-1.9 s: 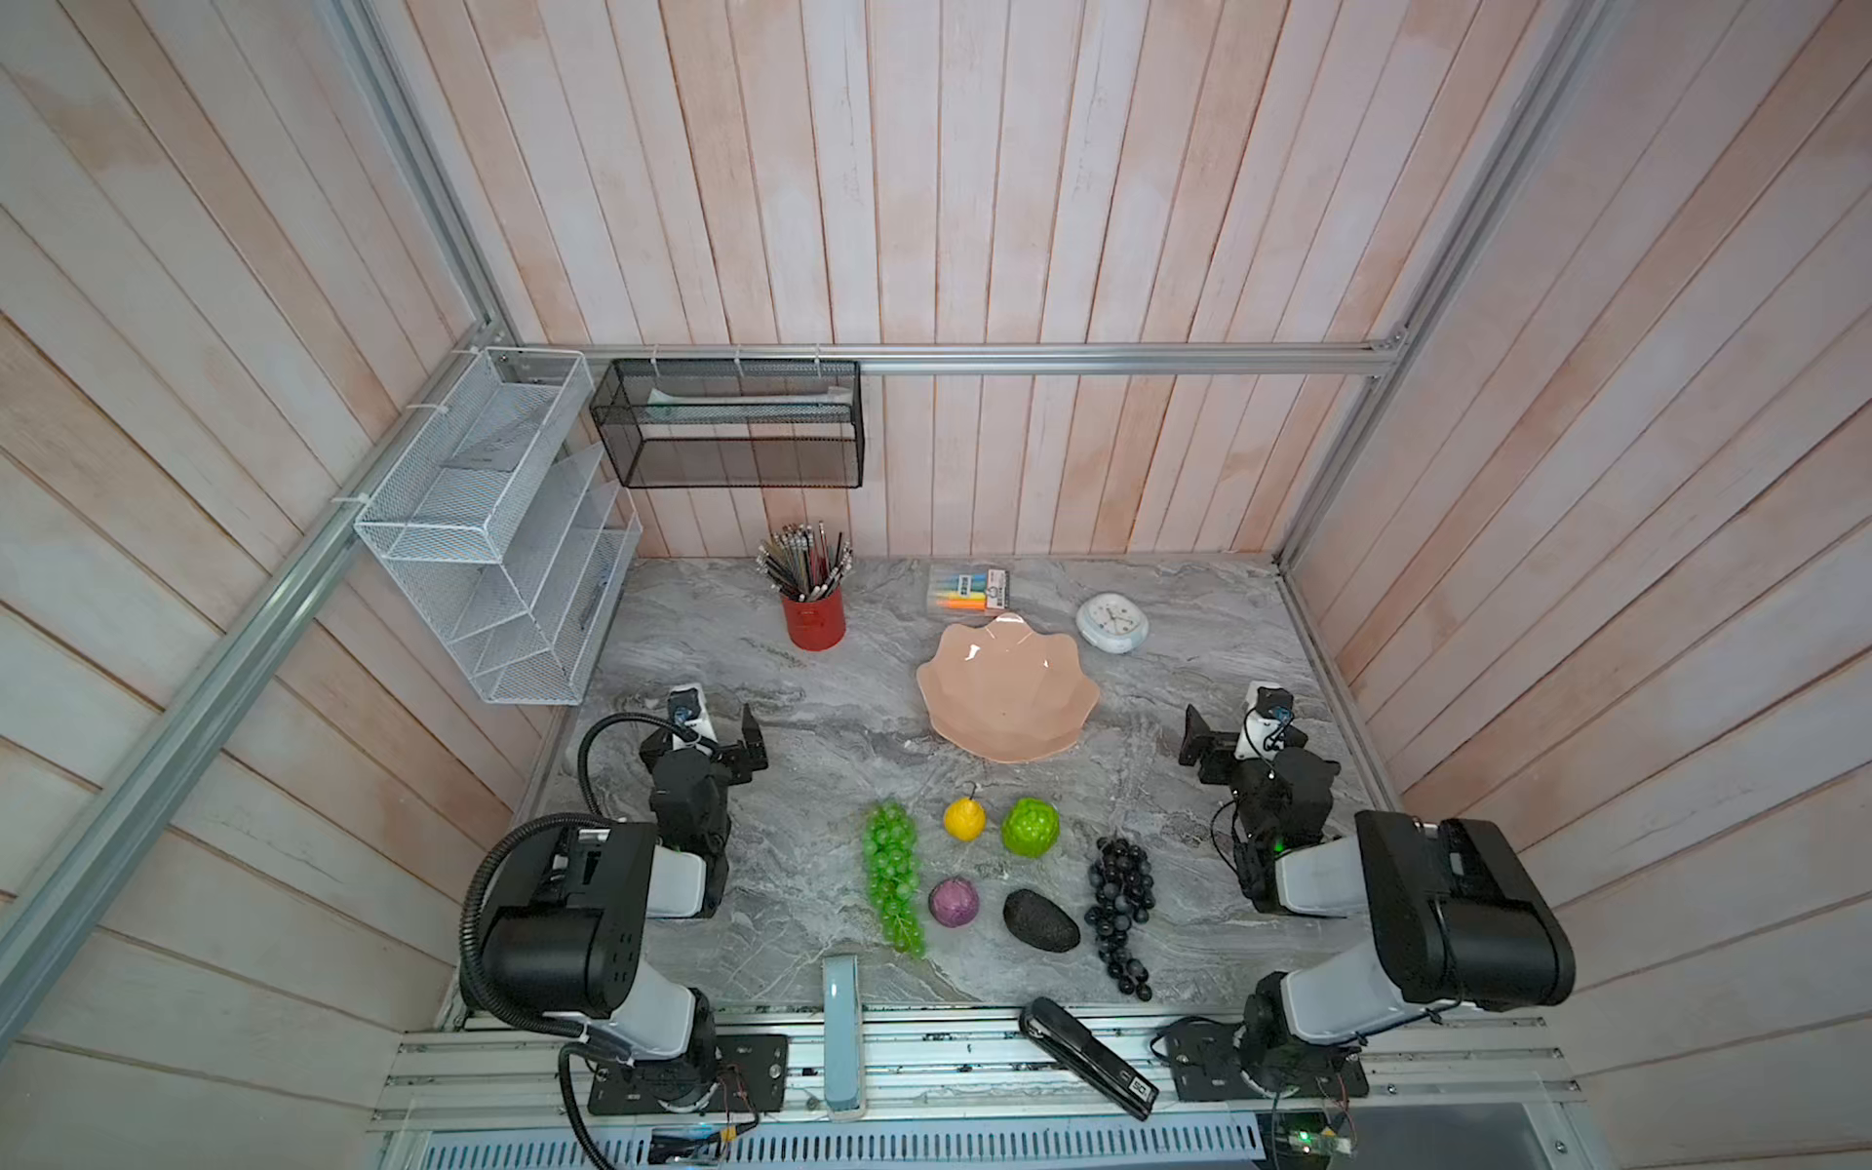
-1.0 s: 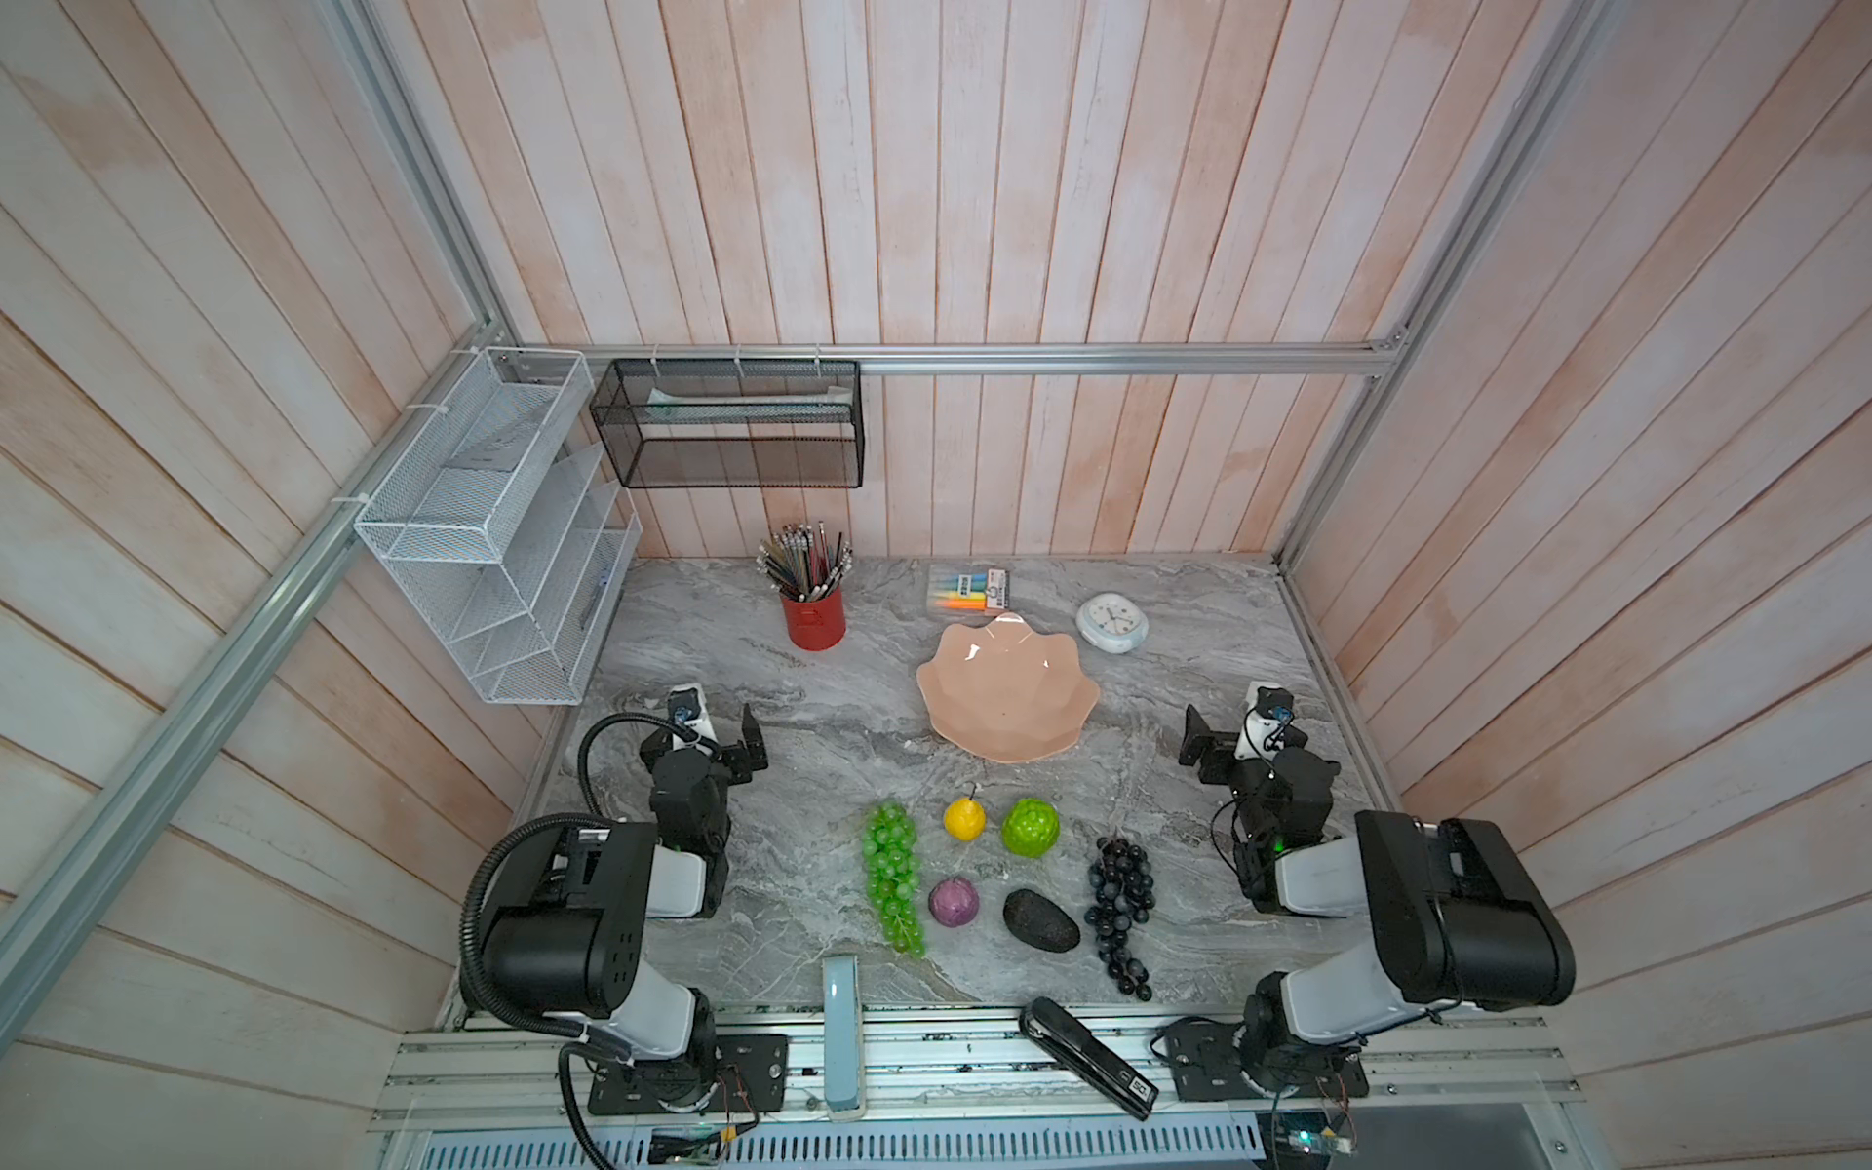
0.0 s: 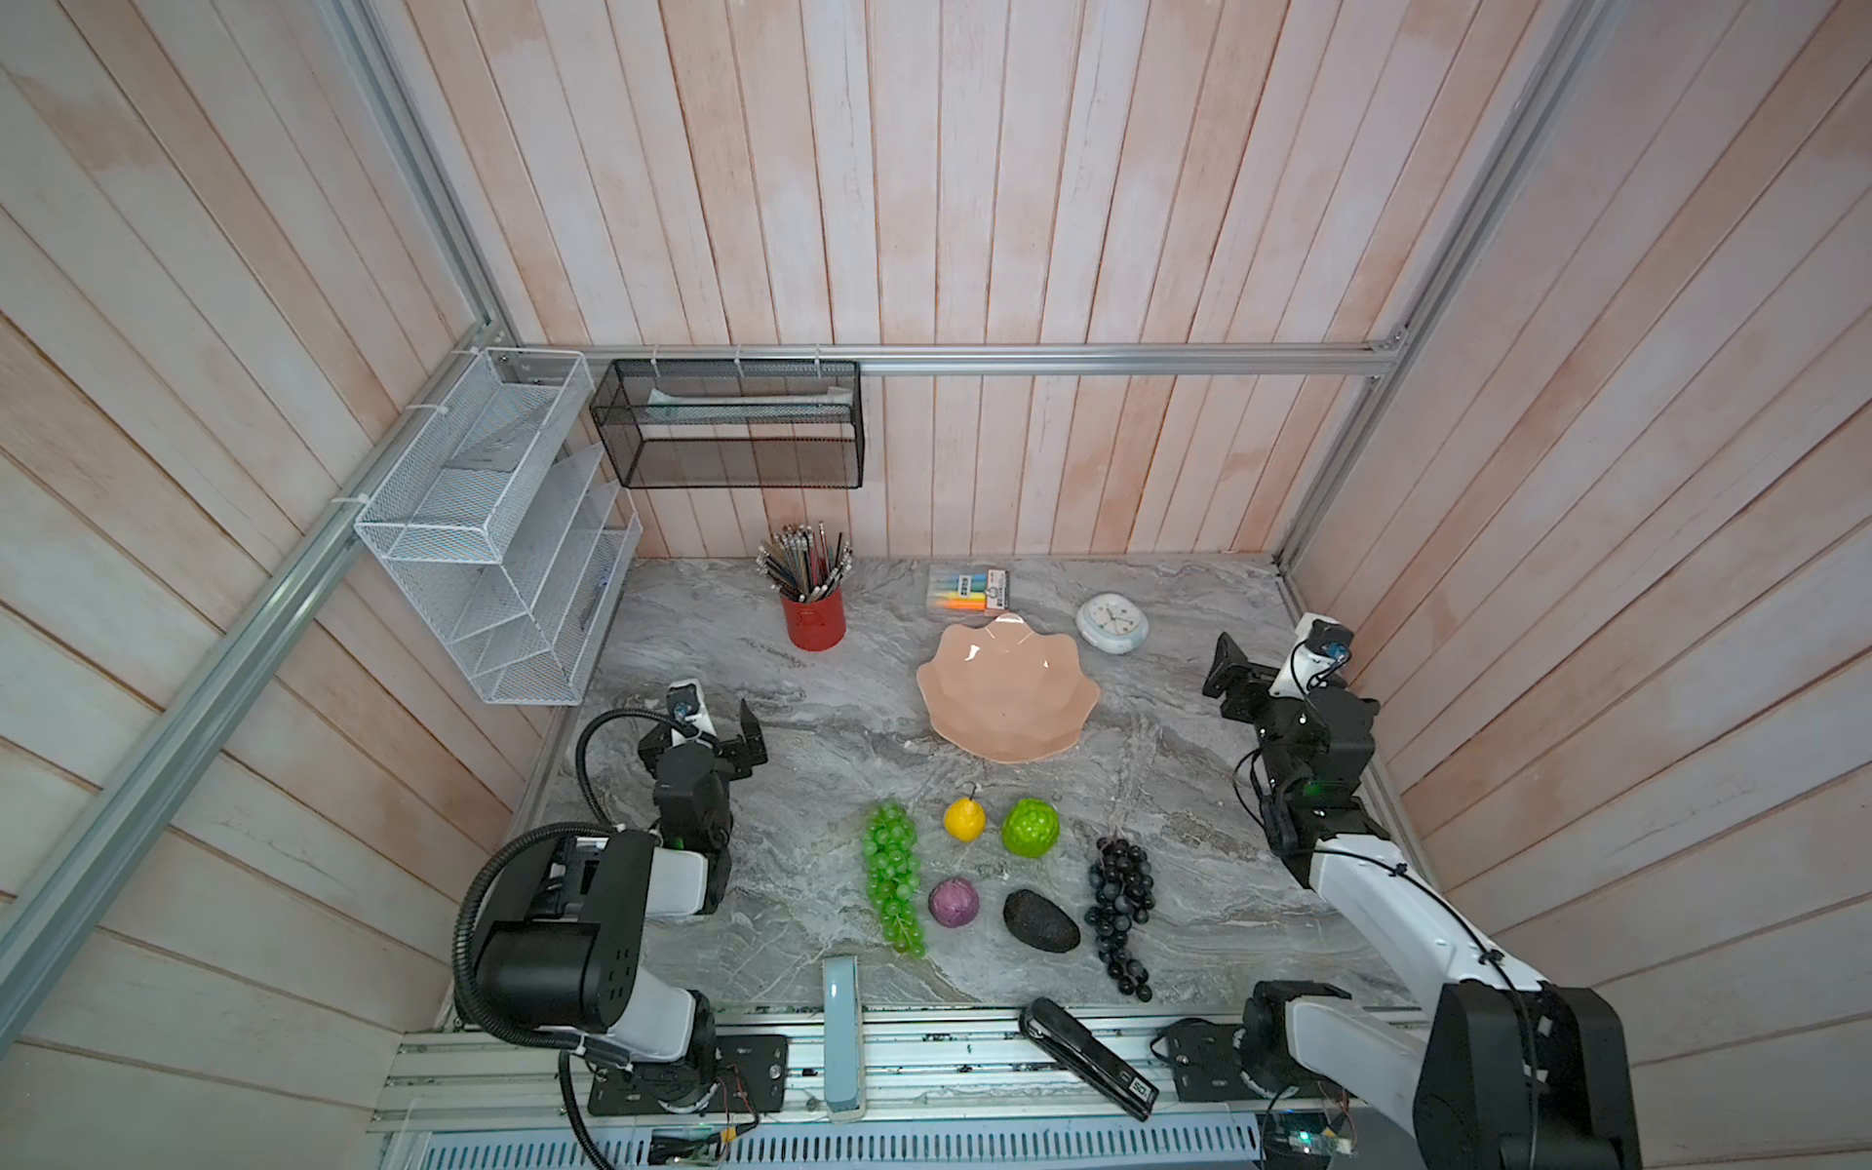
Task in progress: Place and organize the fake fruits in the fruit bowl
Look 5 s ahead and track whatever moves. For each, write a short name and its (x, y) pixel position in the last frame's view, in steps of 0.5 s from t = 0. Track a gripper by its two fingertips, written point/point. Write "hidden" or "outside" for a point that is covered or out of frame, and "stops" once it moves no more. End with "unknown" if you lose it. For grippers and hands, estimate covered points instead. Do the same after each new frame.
bumpy green fruit: (1030, 828) (1030, 828) (1030, 828) (1030, 828) (1030, 828) (1032, 828) (1033, 751) (1022, 676) stops
robot's left gripper: (670, 716)/(742, 703) (679, 613)/(752, 593) (763, 680)/(835, 668) (774, 692)/(843, 675) (774, 690)/(843, 673) (772, 700)/(842, 682) (755, 713)/(826, 691) (744, 738)/(815, 714) (757, 748)/(825, 723) stops
robot's right gripper: (1224, 636)/(1295, 652) (1167, 621)/(1232, 627) (1028, 727)/(1083, 712) (1000, 803)/(1054, 781) (999, 830)/(1050, 806) (1007, 835)/(1047, 815) (1008, 772)/(1049, 755) (999, 682)/(1040, 668) (1000, 641)/(1041, 630) (994, 662)/(1033, 650) (992, 668)/(1030, 656)

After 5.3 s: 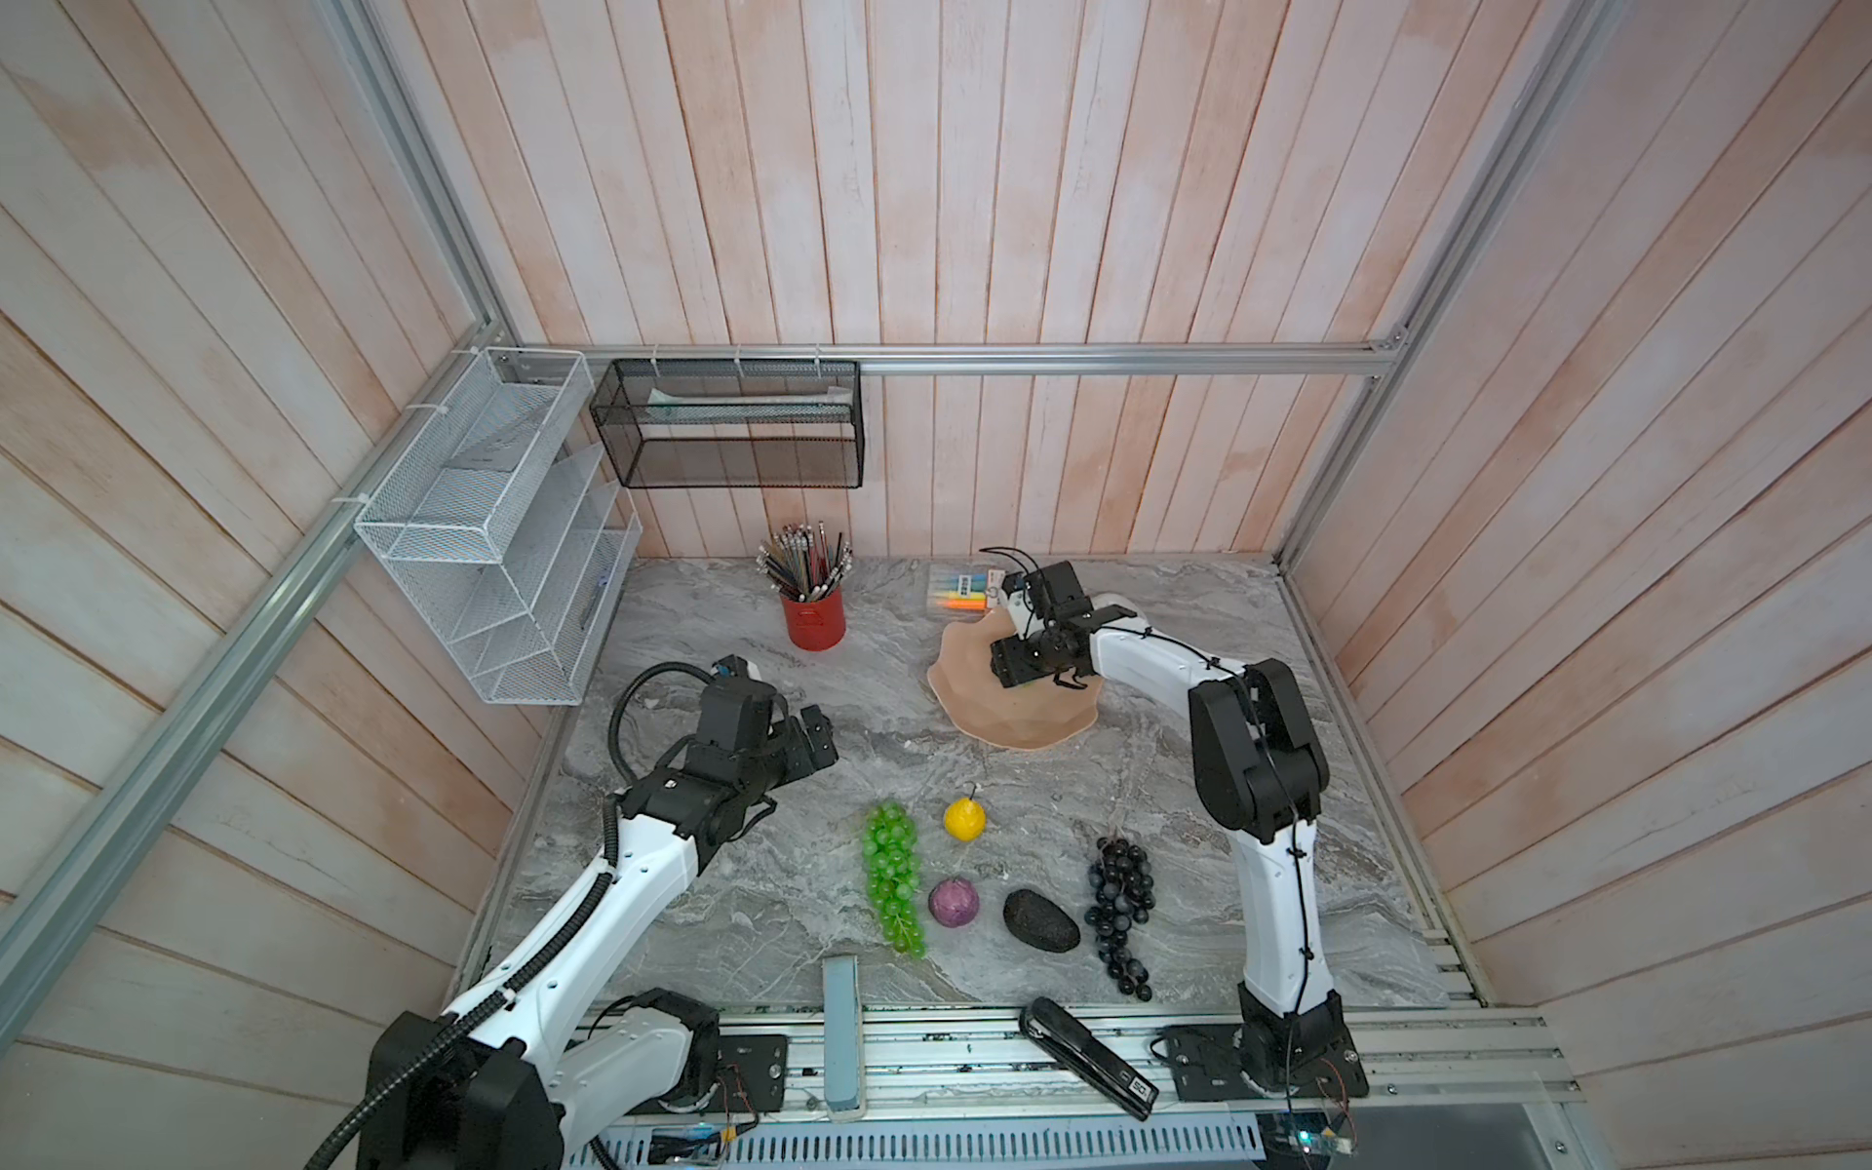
yellow lemon: (962, 819) (962, 819) (962, 819) (962, 819) (957, 817) (954, 804) (954, 787) hidden hidden hidden (986, 676)
robot's left gripper: (760, 751)/(828, 726) (774, 744)/(841, 721) (859, 729)/(926, 727) (925, 781)/(985, 795) (936, 805)/(981, 817) (944, 809)/(976, 818) (943, 740)/(976, 744) (970, 646)/(1001, 647) (969, 645)/(999, 643) (967, 656)/(997, 655) (965, 657)/(1008, 655)
robot's right gripper: (991, 667)/(1031, 654) (987, 667)/(1036, 648) (1019, 648)/(1074, 629) (1077, 715)/(1132, 703) (1071, 719)/(1124, 707) stops

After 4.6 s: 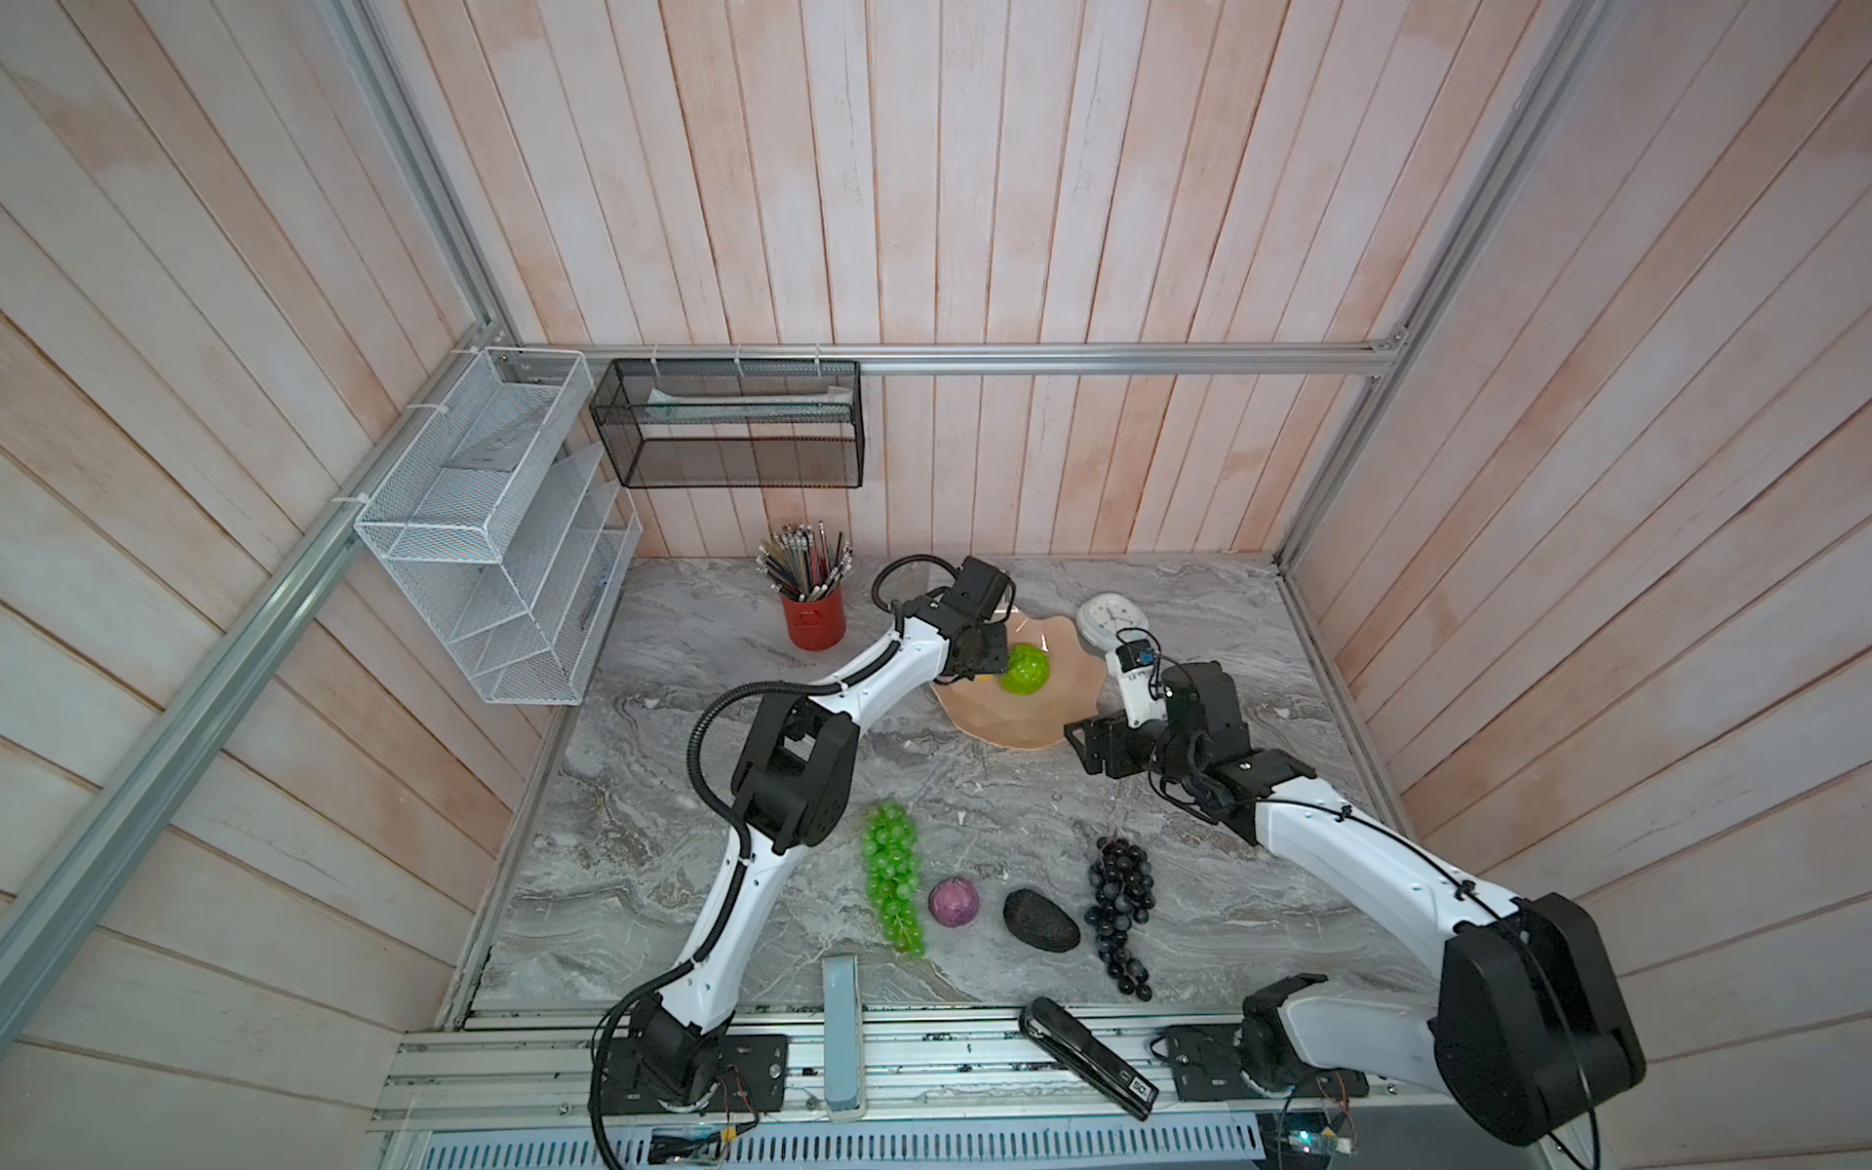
dark avocado: (1041, 918) (1041, 918) (1041, 918) (1041, 918) (1041, 920) (1042, 909) (1047, 835) (1040, 747) (1030, 708) stops
robot's left gripper: (967, 657)/(1000, 655) (965, 658)/(1008, 656) (954, 638)/(1003, 636) (914, 725)/(968, 729) (881, 717)/(935, 715) (877, 721)/(931, 719) (872, 724)/(925, 721) (841, 719)/(896, 714) (834, 727)/(889, 721) (833, 729)/(888, 723) (848, 736)/(903, 731)
robot's right gripper: (1067, 730)/(1116, 718) (1065, 731)/(1116, 719) (1047, 747)/(1096, 731) (1028, 819)/(1078, 797) (1008, 894)/(1060, 864) (1018, 926)/(1049, 906) (1016, 825)/(1048, 814) (1007, 717)/(1037, 706) (1005, 703)/(1034, 689) stops

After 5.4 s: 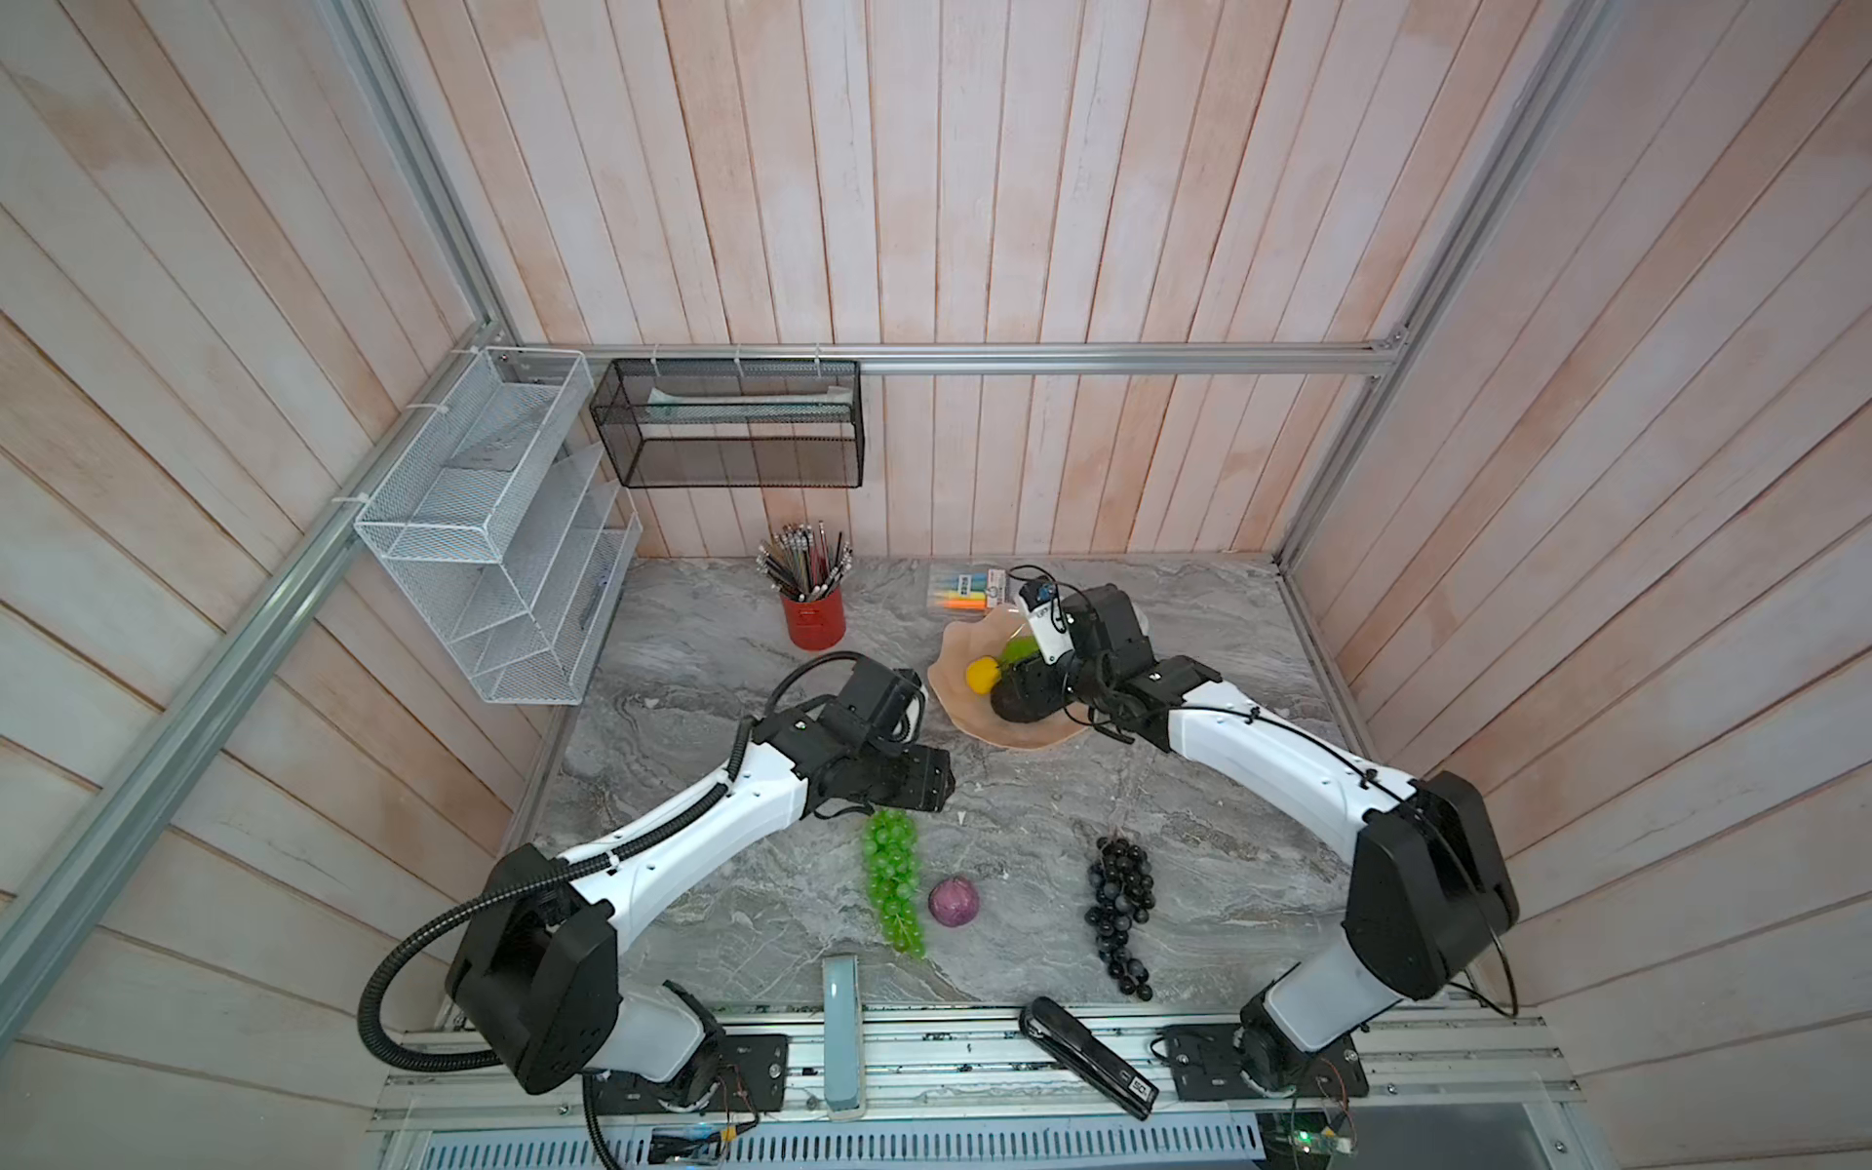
round purple fruit: (951, 901) (951, 901) (951, 903) (953, 895) (959, 813) (968, 688) (973, 676) (973, 683) stops
robot's left gripper: (900, 782)/(953, 789) (938, 875)/(993, 902) (934, 892)/(985, 917) (939, 899)/(975, 916) (954, 800)/(988, 807) (963, 682)/(994, 685) (963, 674)/(992, 678) (962, 685)/(991, 688) (965, 690)/(1005, 693) (962, 684)/(1006, 689) (933, 705)/(980, 711)
robot's right gripper: (1006, 674)/(1050, 652) (1039, 694)/(1090, 679) (1035, 697)/(1085, 682) (1033, 697)/(1082, 682) (1037, 690)/(1085, 677) (1047, 692)/(1094, 682) (1061, 702)/(1108, 692) (1066, 705)/(1112, 696) (1066, 706)/(1112, 698) (1073, 707)/(1120, 699) (1090, 759)/(1131, 758)

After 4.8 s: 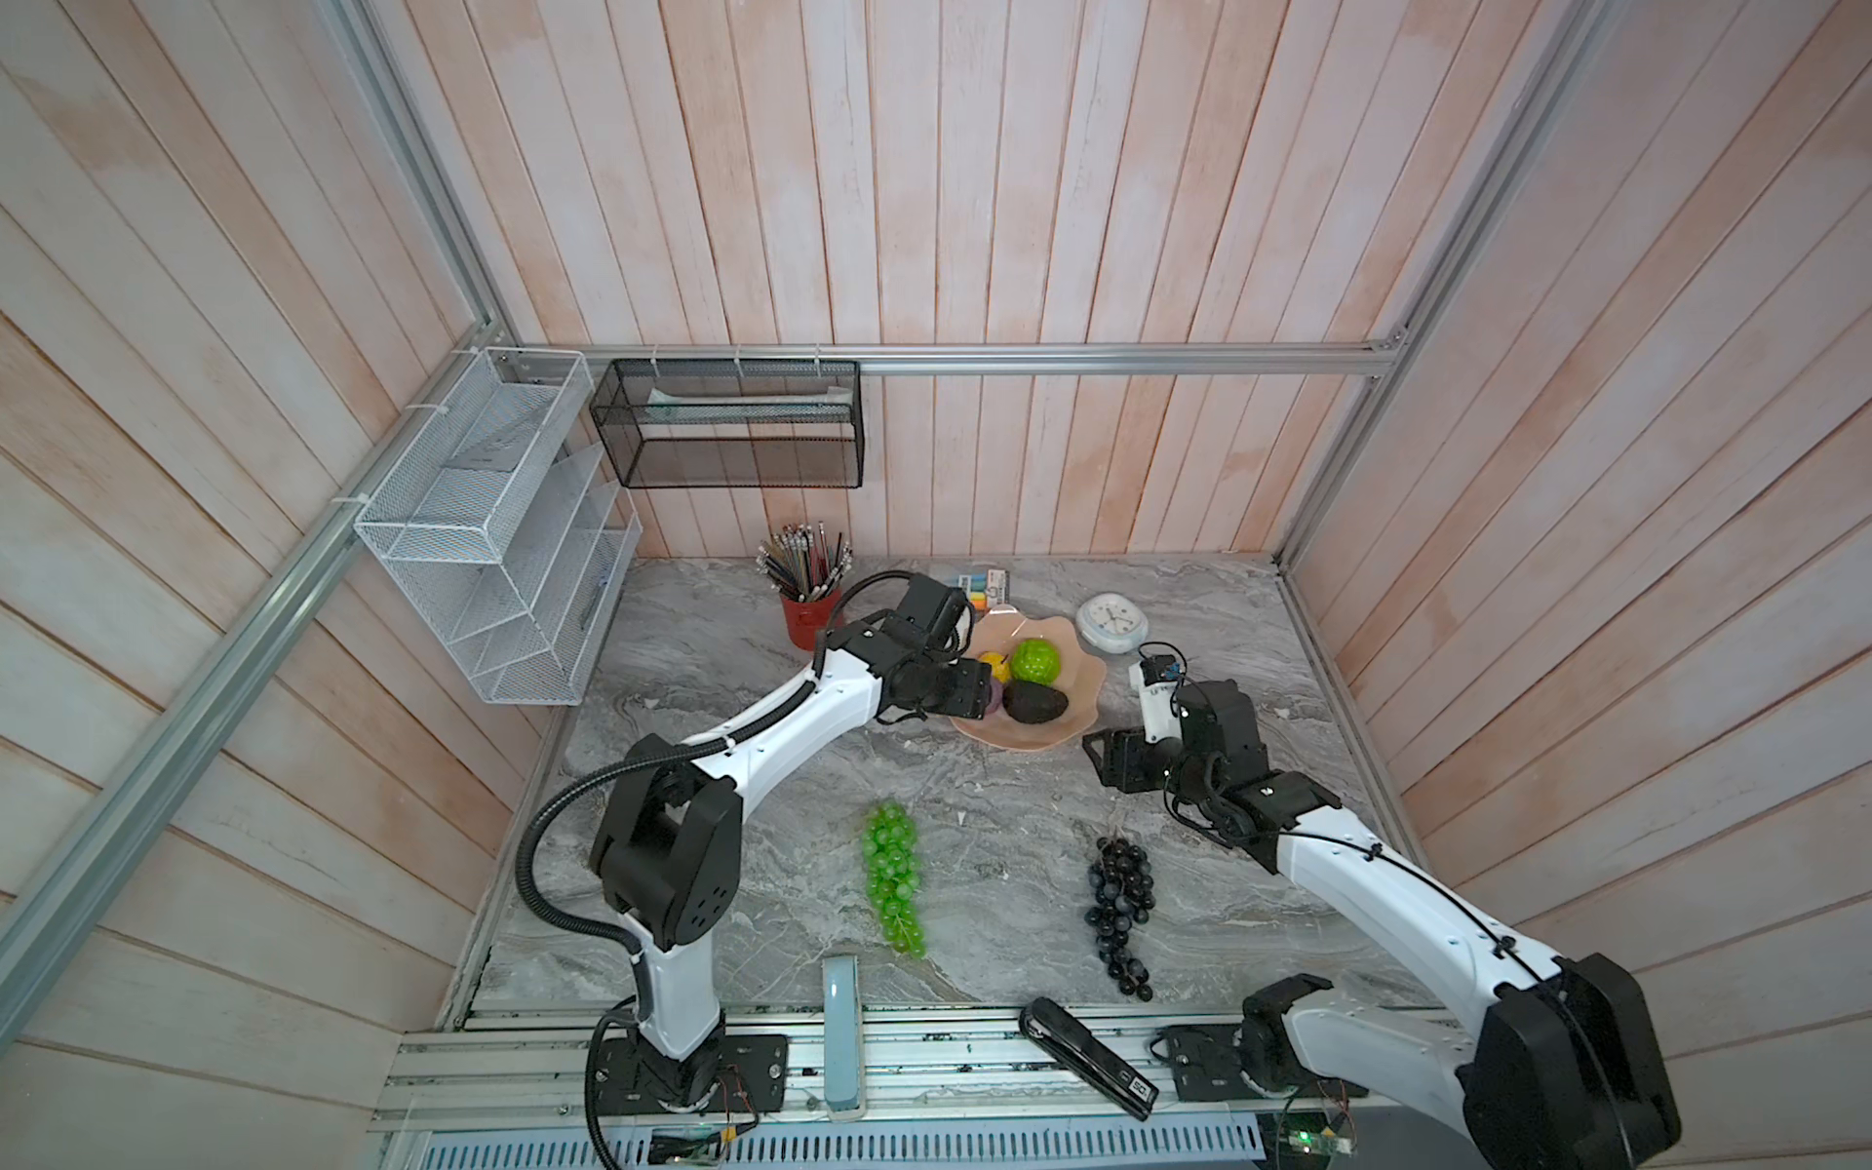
black grape bunch: (1120, 910) (1120, 910) (1120, 910) (1120, 910) (1114, 898) (1112, 823) (1090, 744) (1045, 693) (1026, 699) (1035, 707) (1042, 703)
robot's left gripper: (943, 691)/(990, 698) (922, 709)/(969, 715) (906, 709)/(951, 711) (903, 707)/(948, 708) (903, 710)/(948, 710) (905, 714)/(949, 713) (892, 705)/(938, 701) (875, 716)/(921, 712) stops
robot's right gripper: (1085, 740)/(1129, 737) (1100, 785)/(1140, 788) (1089, 828)/(1121, 829) (1105, 833)/(1107, 833) (1113, 813)/(1115, 813) (1112, 797)/(1114, 797) (1101, 679)/(1103, 679) (1037, 644)/(1039, 644) (1020, 647)/(1022, 647) (1067, 654)/(1069, 654) (1070, 645)/(1072, 645)

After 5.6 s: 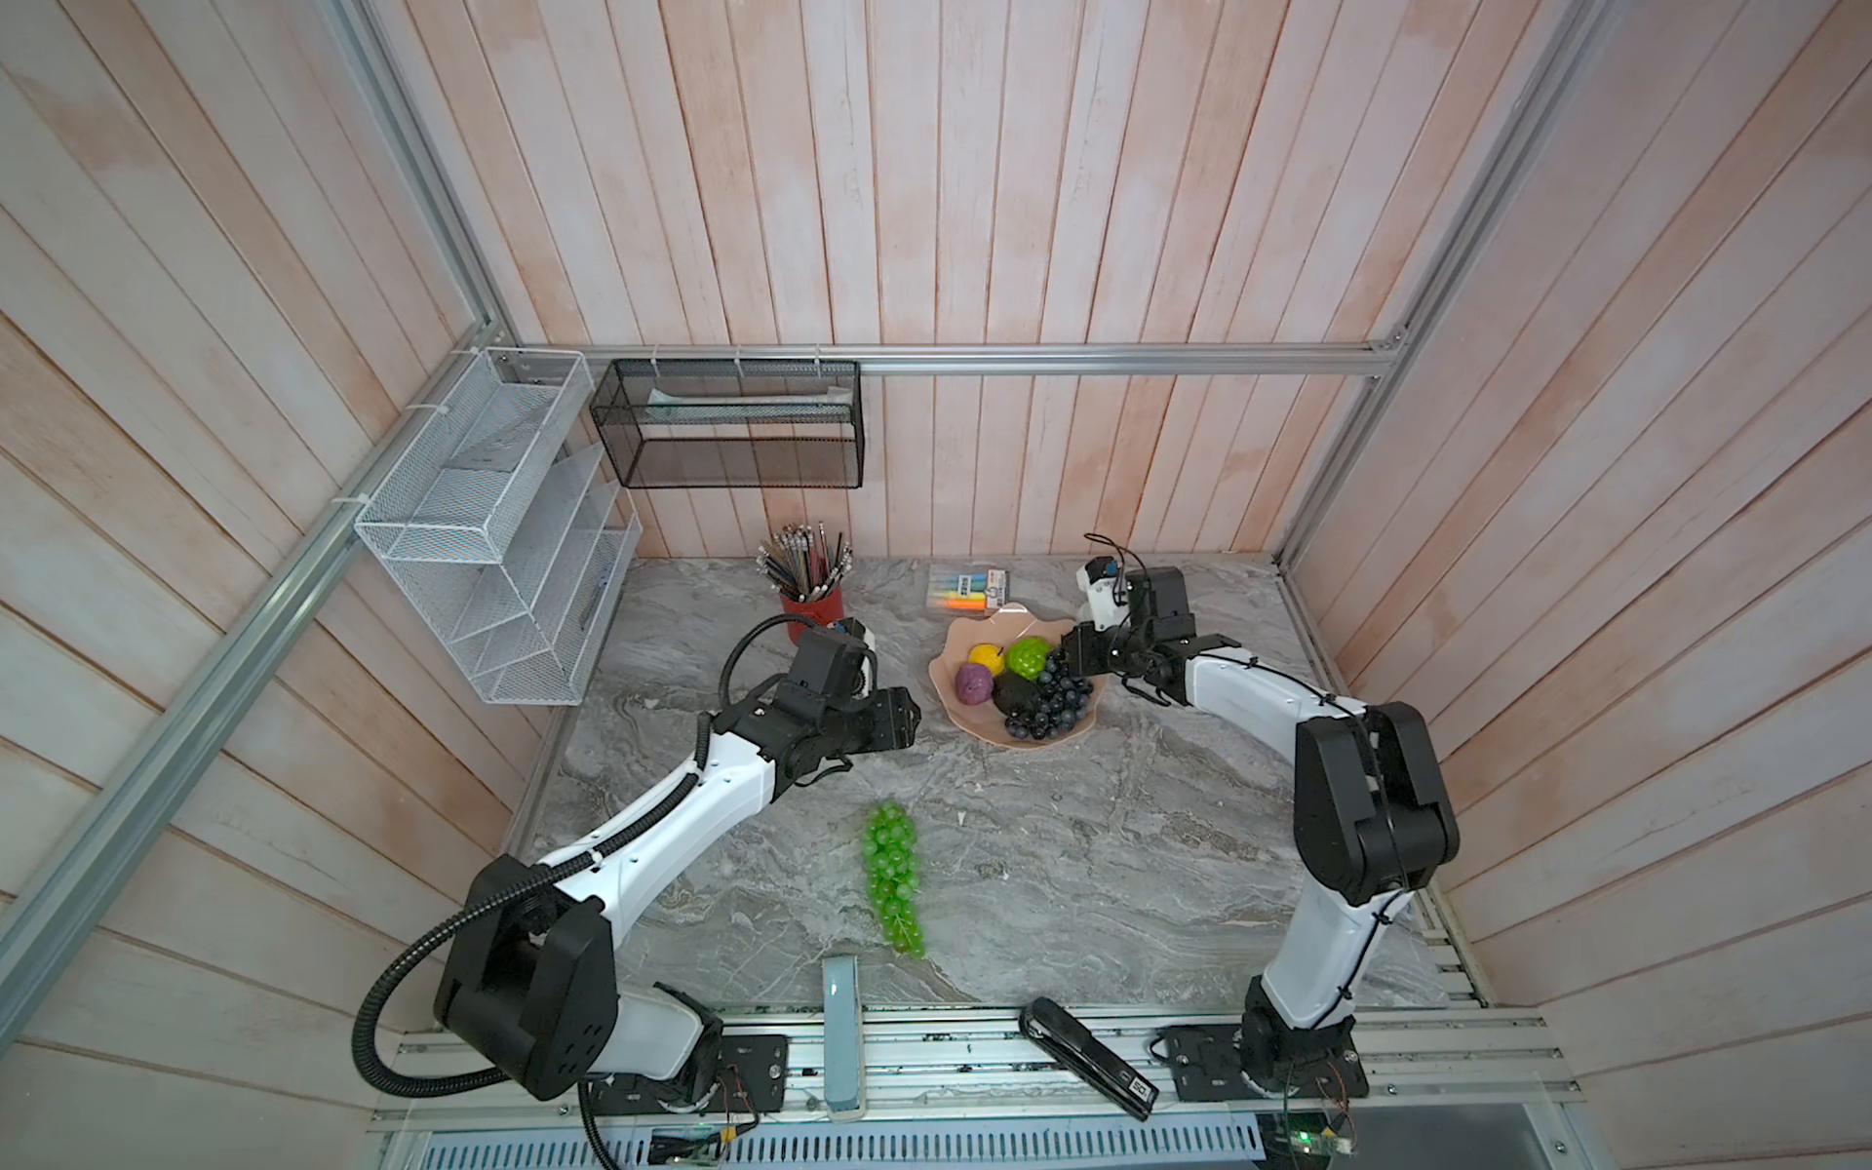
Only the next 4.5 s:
green grape bunch: (892, 875) (892, 875) (892, 875) (892, 875) (892, 875) (893, 868) (897, 836) (901, 803) (933, 757) (1006, 689)
robot's left gripper: (871, 721)/(919, 715) (872, 730)/(919, 724) (858, 789)/(898, 782) (850, 826)/(884, 815) (861, 825)/(887, 816) (868, 823)/(881, 819) (870, 818)/(871, 818) (881, 784)/(881, 784) (928, 717)/(929, 717) (1019, 650)/(1020, 650)
robot's right gripper: (1061, 641)/(1063, 641) (1056, 634)/(1082, 629) (1032, 655)/(1051, 649) (1023, 691)/(1037, 686) (1013, 701)/(1025, 696) (1011, 702)/(1024, 698) (1011, 705)/(1023, 700) (1011, 703)/(1023, 699) (1051, 681)/(1059, 680) (1066, 672)/(1073, 672)

